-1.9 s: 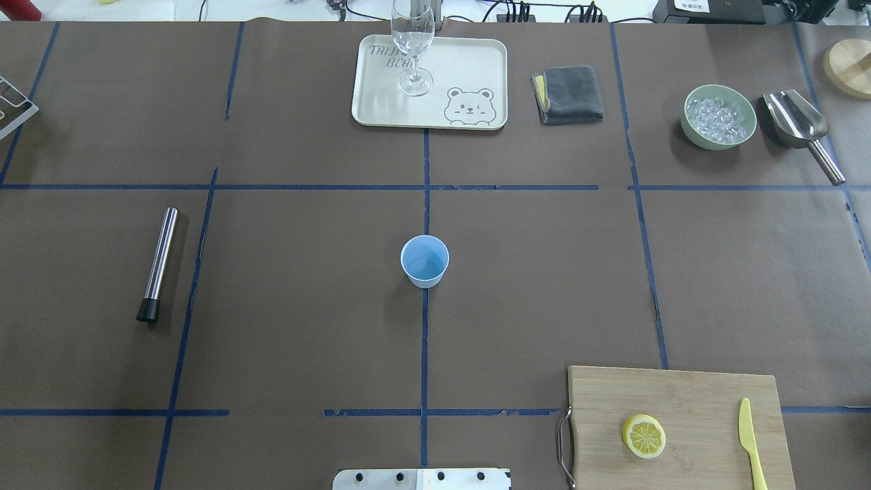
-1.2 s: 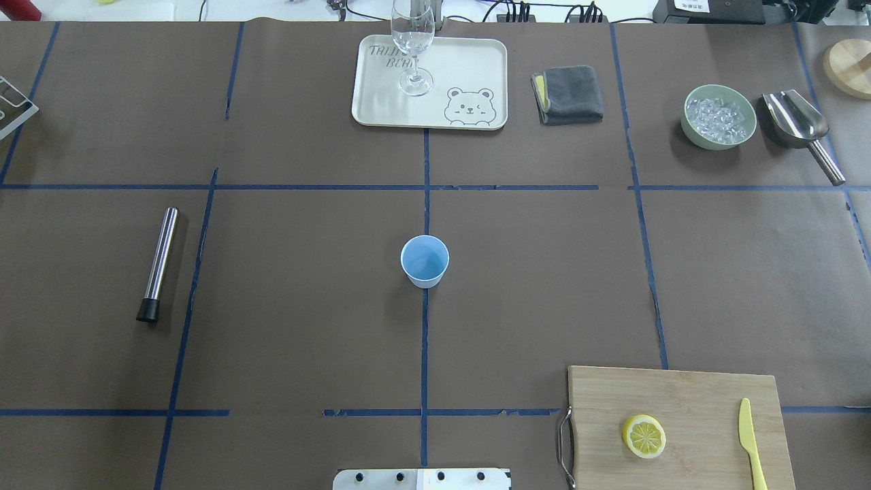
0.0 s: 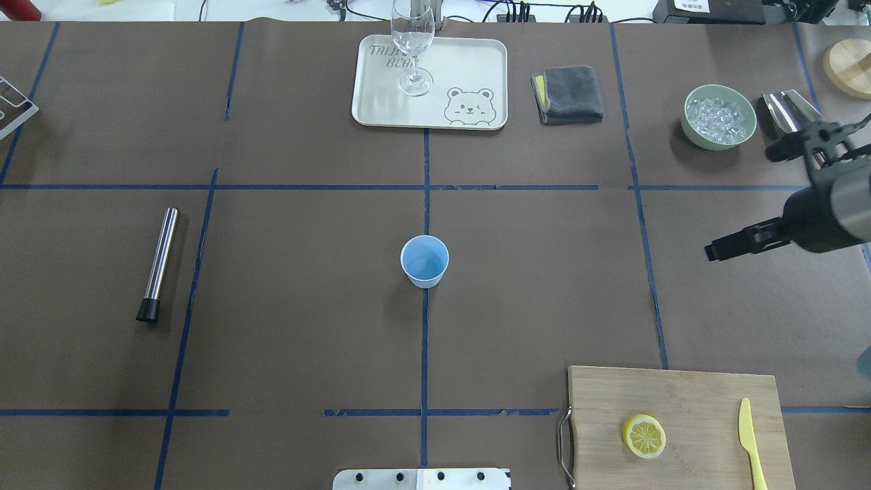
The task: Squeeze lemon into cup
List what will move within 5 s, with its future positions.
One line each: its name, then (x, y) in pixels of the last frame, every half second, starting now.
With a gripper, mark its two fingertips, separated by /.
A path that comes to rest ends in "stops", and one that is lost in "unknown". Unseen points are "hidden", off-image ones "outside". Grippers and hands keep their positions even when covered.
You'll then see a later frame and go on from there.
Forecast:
lemon slice: (645, 436) (645, 436) (645, 436) (645, 436) (645, 436) (645, 436) (643, 436) (639, 435) (635, 431) (631, 427) (589, 387)
robot's right gripper: (714, 251)/(764, 237) (631, 323)/(685, 315) (608, 388)/(662, 383) (609, 425)/(663, 418) (613, 430)/(667, 422) (615, 431)/(667, 423) (615, 431)/(664, 424) (616, 430)/(657, 424) (613, 428)/(648, 423) (615, 414)/(636, 411) (589, 392)/(609, 391)

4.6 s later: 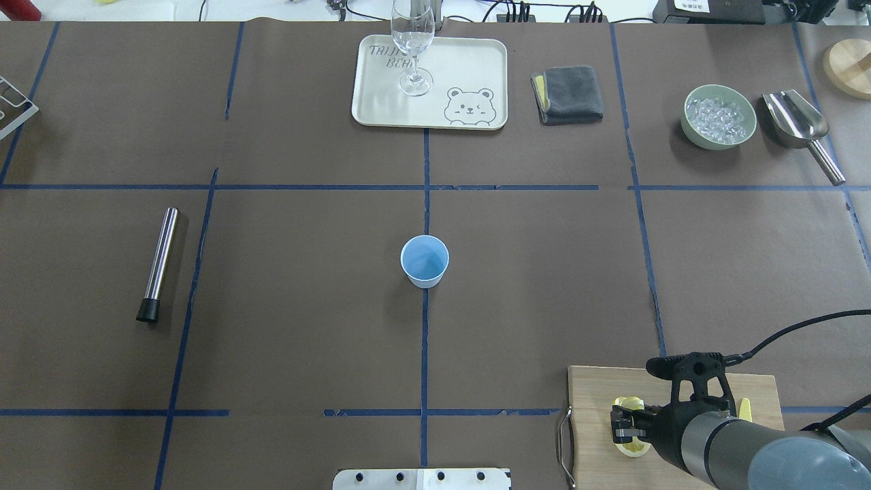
lemon slice: (630, 426) (575, 375) (518, 317) (454, 249) (432, 236) (427, 246) (423, 256) (424, 262) stops
robot's right gripper: (615, 411)/(634, 409) (572, 380)/(592, 379) (506, 305)/(529, 304) (437, 232)/(458, 231) (419, 221)/(437, 221) (415, 234)/(433, 233) (404, 241)/(440, 240) (393, 240)/(451, 235) (464, 185)/(521, 173) (642, 117)/(693, 94) (808, 119)/(859, 96)

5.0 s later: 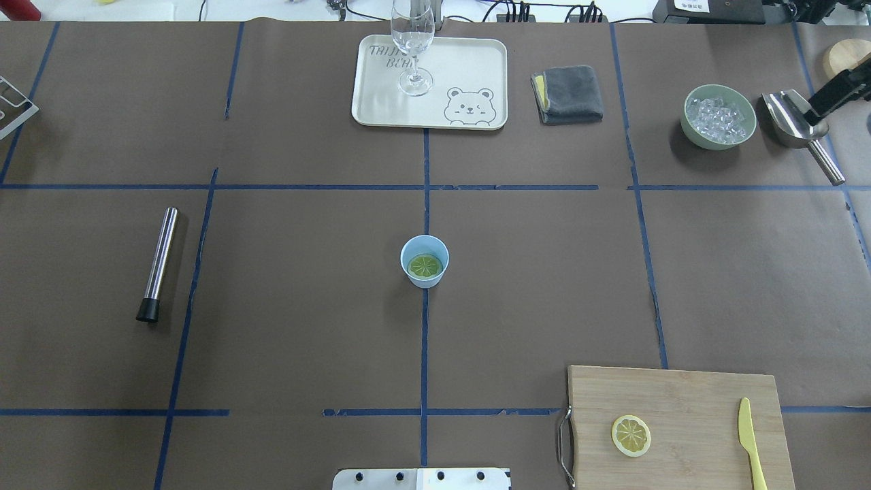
robot's left gripper: outside outside outside (42, 143)/(82, 166) (82, 108)/(126, 131) (115, 145)/(159, 161) (123, 202)/(171, 211) (137, 228)/(182, 234) (145, 233)/(188, 240) (150, 236)/(191, 243) (170, 238)/(185, 241)
robot's right gripper: (817, 121)/(867, 99) outside outside outside outside outside stops

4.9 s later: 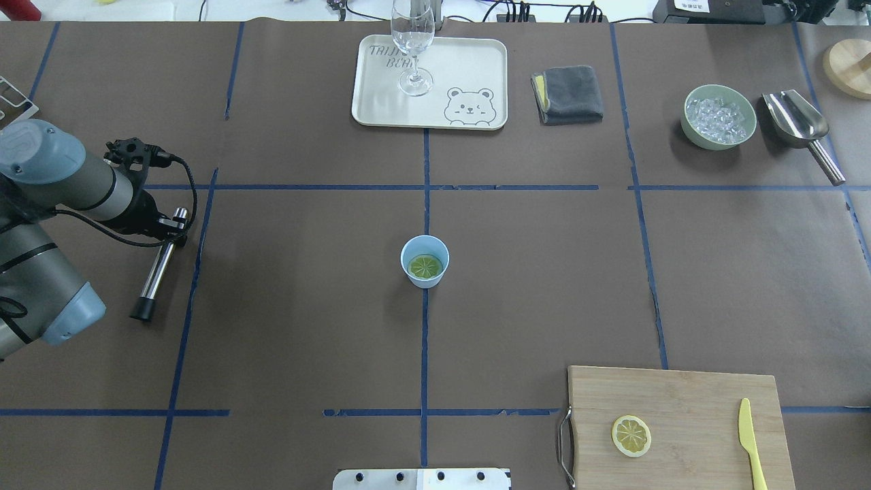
steel muddler with black tip: (161, 265) (168, 253) (198, 208) (275, 165) (353, 133) (387, 142) (414, 187) (426, 209) (428, 231) (429, 209) (421, 158)
robot's left gripper: (166, 237)/(188, 241) (175, 234)/(188, 237) (209, 172)/(223, 177) (284, 126)/(298, 131) (358, 99)/(372, 108) (392, 108)/(406, 120) (423, 160)/(435, 174) (433, 179)/(444, 193) (434, 218)/(445, 232) (441, 195)/(453, 209) (428, 125)/(440, 140)

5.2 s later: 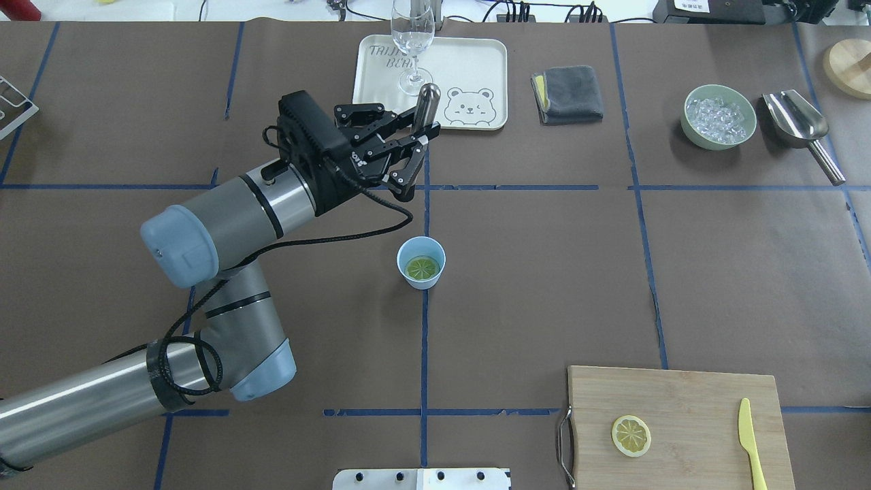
steel muddler with black tip: (416, 142) (400, 139) (297, 147) (200, 199) (152, 235) (144, 244) stops
robot's left gripper: (427, 112)/(440, 126) (393, 109)/(408, 122) (279, 121)/(294, 130) (196, 171)/(213, 174) (152, 205)/(169, 207) (143, 216)/(160, 218) (142, 218)/(160, 220) (133, 204)/(185, 214) (150, 184)/(203, 195) (176, 172)/(227, 182) (168, 163)/(219, 172)

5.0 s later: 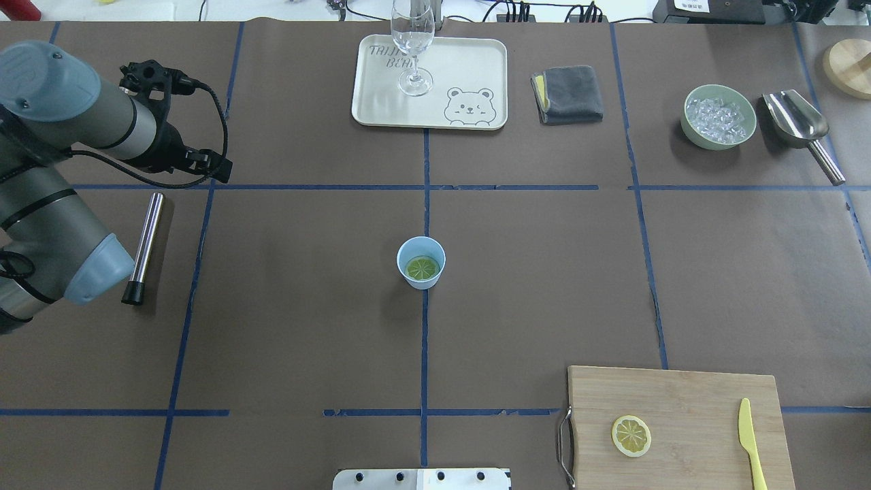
robot's left gripper: (166, 162)/(216, 171) (93, 156)/(145, 154) (55, 156)/(109, 156) (58, 160)/(112, 161) (49, 166)/(102, 168) outside outside outside outside outside outside

